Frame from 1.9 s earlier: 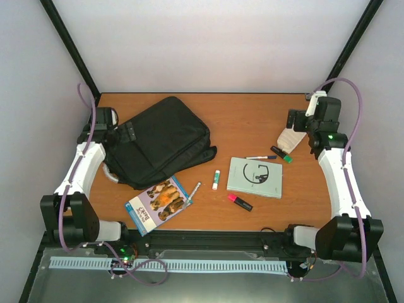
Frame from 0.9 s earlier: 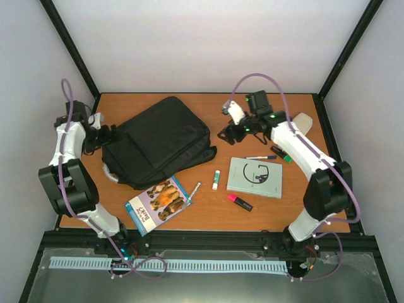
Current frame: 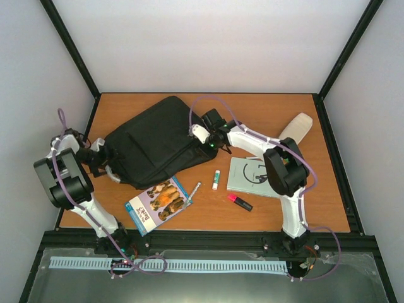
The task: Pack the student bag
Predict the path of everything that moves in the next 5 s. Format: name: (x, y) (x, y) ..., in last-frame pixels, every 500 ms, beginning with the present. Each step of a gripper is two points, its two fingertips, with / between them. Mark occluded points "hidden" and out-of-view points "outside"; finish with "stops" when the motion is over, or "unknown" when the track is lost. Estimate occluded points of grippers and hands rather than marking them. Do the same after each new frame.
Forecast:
black backpack: (159, 143) (168, 130) (178, 124) (180, 123) (180, 123) (180, 123) (187, 125) (193, 127) stops
robot's left gripper: (111, 171)/(125, 158) (135, 166)/(150, 157) (154, 166)/(168, 164) (137, 144)/(152, 143) (123, 132)/(140, 129) (134, 139)/(149, 136) (156, 151)/(171, 150) (135, 153)/(153, 154) (133, 168)/(151, 168) (132, 167)/(150, 167) (133, 164)/(151, 163)
robot's right gripper: (197, 155)/(202, 148) (204, 134)/(211, 127) (216, 123)/(227, 113) (218, 133)/(231, 120) (217, 132)/(230, 120) (215, 144)/(228, 134) (215, 149)/(226, 141) (198, 166)/(200, 156) (197, 193)/(194, 183) (196, 201)/(192, 191) (208, 198)/(207, 193)

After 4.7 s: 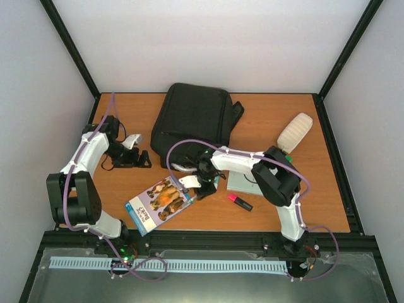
black backpack: (193, 127) (193, 127) (193, 127) (193, 127) (193, 127) (193, 127) (193, 127) (193, 127) (193, 124) (195, 120) (200, 119)
dog picture book: (158, 205) (158, 205) (158, 205) (158, 205) (158, 205) (158, 205) (158, 205) (158, 205) (152, 201) (150, 196) (155, 193)
silver pen: (194, 198) (196, 198) (198, 198) (198, 198) (198, 198) (205, 197) (218, 194) stops
robot's left gripper: (132, 167)/(150, 166) (133, 165)/(152, 164) (130, 176)/(144, 184) (136, 192)/(143, 197) (138, 191)/(147, 194) (138, 187)/(148, 190) (139, 185)/(149, 188) (141, 187)/(151, 189) (142, 188)/(153, 189) (134, 191)/(146, 195) (129, 186)/(140, 191)
robot's right gripper: (199, 200)/(196, 193) (215, 193)/(214, 190) (217, 186)/(216, 180) (213, 187)/(213, 180) (204, 199)/(202, 192) (210, 196)/(210, 194) (226, 195)/(225, 188) (200, 196)/(196, 181) (196, 208)/(188, 191) (173, 176)/(176, 160) (187, 170)/(194, 157)

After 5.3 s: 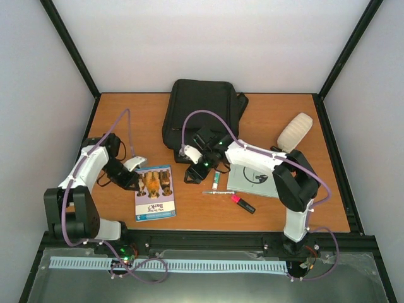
dog picture book: (155, 193) (155, 193) (153, 193) (151, 191) (147, 189) (145, 189) (148, 191) (149, 190) (151, 187) (162, 136) (169, 109)
robot's left gripper: (138, 190)/(138, 190) (138, 201)/(138, 201) (135, 206)/(135, 206) (135, 206)/(135, 206) (134, 208)/(134, 208) (134, 208)/(134, 208) (134, 208)/(134, 208) (135, 208)/(135, 208) (135, 207)/(136, 207) (127, 151)/(144, 159) (146, 124)/(157, 127)
robot's right gripper: (185, 181)/(193, 172) (176, 186)/(184, 180) (163, 192)/(172, 188) (158, 184)/(166, 183) (155, 179)/(159, 179) (155, 179)/(156, 179) (157, 182)/(161, 181) (152, 186)/(164, 182) (160, 186)/(161, 186) (173, 139)/(173, 139) (185, 115)/(186, 114)

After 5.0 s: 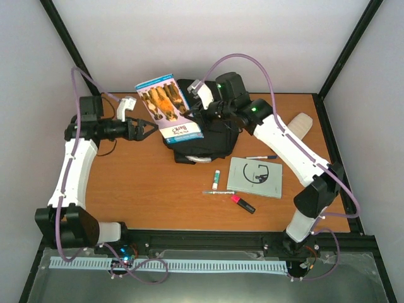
dog picture book: (169, 109) (165, 107) (164, 110) (166, 115) (166, 128) (168, 151) (169, 151) (171, 150) (170, 150) (168, 149) (166, 148)
robot's left gripper: (145, 124)/(157, 127) (152, 119)/(160, 122) (158, 125)/(158, 128) (158, 128)/(158, 128) (158, 140)/(158, 140) (156, 162)/(156, 162) (156, 159)/(156, 160) (155, 153)/(157, 158) (161, 151)/(161, 152) (158, 150)/(159, 150) (157, 152)/(158, 153)
robot's right gripper: (185, 115)/(186, 114) (184, 115)/(184, 114) (184, 114)/(184, 114) (185, 117)/(185, 117) (195, 115)/(200, 103) (197, 128)/(196, 108) (180, 145)/(177, 130) (175, 134)/(175, 134) (179, 134)/(179, 133) (183, 136)/(185, 113) (179, 143)/(177, 127)

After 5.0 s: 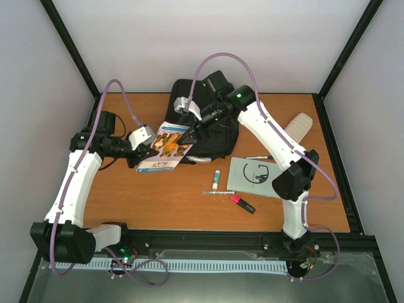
dog picture book: (166, 148) (171, 147) (176, 146) (180, 146) (174, 137) (155, 138) (152, 139) (153, 139) (153, 139) (154, 138) (160, 135)
robot's left gripper: (157, 152)/(157, 153) (156, 145)/(161, 157) (160, 152)/(163, 160) (163, 160)/(163, 160) (161, 155)/(162, 155) (149, 155)/(149, 155) (147, 156)/(147, 156) (148, 156)/(148, 156) (148, 156)/(148, 156) (148, 156)/(148, 156) (152, 153)/(152, 153)
robot's right gripper: (178, 144)/(177, 129) (174, 137)/(174, 136) (182, 131)/(182, 130) (185, 130)/(185, 128) (203, 127)/(207, 116) (213, 148)/(215, 137) (205, 159)/(207, 148) (201, 154)/(203, 145) (203, 157)/(205, 147) (200, 138)/(200, 138) (197, 115)/(197, 115)

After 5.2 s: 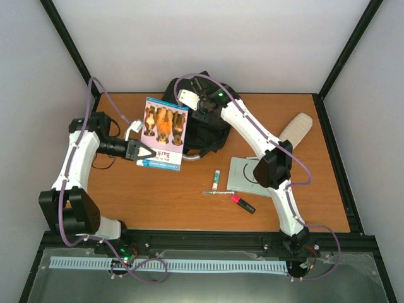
dog picture book: (162, 134) (178, 150) (181, 153) (182, 149) (187, 147) (189, 147) (189, 147) (189, 147) (189, 147) (191, 146) (194, 145)
robot's left gripper: (155, 155)/(156, 155) (169, 167)/(170, 167) (169, 169)/(169, 169) (174, 157)/(174, 156) (174, 161)/(177, 156) (157, 169)/(166, 167) (165, 138)/(171, 145) (180, 147)/(183, 155) (183, 148)/(186, 156) (187, 145)/(188, 148) (195, 133)/(195, 133)
robot's right gripper: (197, 110)/(197, 110) (198, 105)/(198, 105) (198, 103)/(198, 103) (194, 112)/(194, 112) (196, 123)/(196, 122) (206, 129)/(209, 122) (226, 126)/(231, 122) (226, 124)/(236, 117) (226, 153)/(236, 149) (226, 155)/(236, 151) (223, 154)/(233, 152)

